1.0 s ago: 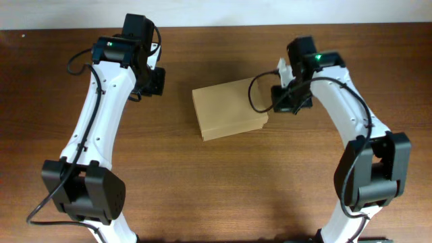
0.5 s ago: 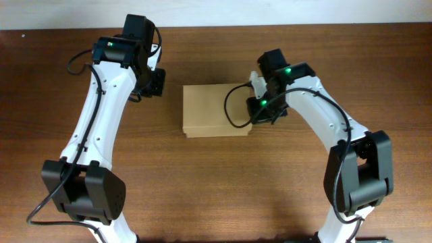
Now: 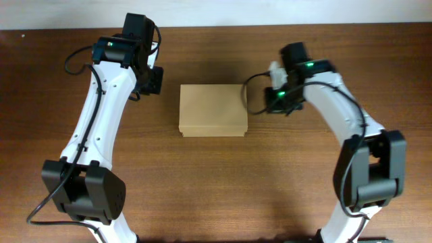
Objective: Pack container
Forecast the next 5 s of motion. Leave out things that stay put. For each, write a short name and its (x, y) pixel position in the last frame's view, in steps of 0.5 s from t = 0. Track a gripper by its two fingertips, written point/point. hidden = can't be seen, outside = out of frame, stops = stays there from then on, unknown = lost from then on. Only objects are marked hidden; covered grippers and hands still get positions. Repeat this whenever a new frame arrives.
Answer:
robot's left gripper: (144, 87)/(145, 87) (90, 79)/(127, 78) (75, 85)/(113, 82) (75, 85)/(113, 82) (75, 85)/(113, 82) (75, 85)/(113, 82) (75, 85)/(113, 82) (75, 85)/(113, 82) (75, 85)/(113, 82) (75, 85)/(113, 82) (66, 80)/(107, 76)
robot's right gripper: (272, 108)/(272, 108) (312, 75)/(314, 75) (302, 60)/(333, 62) (302, 60)/(333, 62) (303, 36)/(335, 36) (309, 31)/(356, 23) (309, 135)/(352, 127) (301, 151)/(339, 144) (303, 154)/(339, 150) (296, 177)/(329, 174) (295, 178)/(328, 175)

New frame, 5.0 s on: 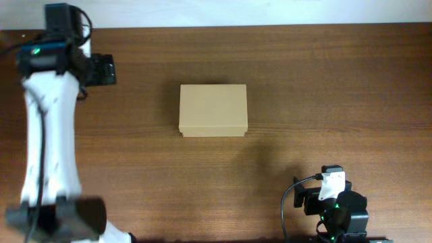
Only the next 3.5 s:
robot's left gripper: (63, 78)/(104, 74) (43, 73)/(92, 64) (76, 115)/(122, 109) (94, 145)/(134, 139) (101, 154)/(138, 148) stops

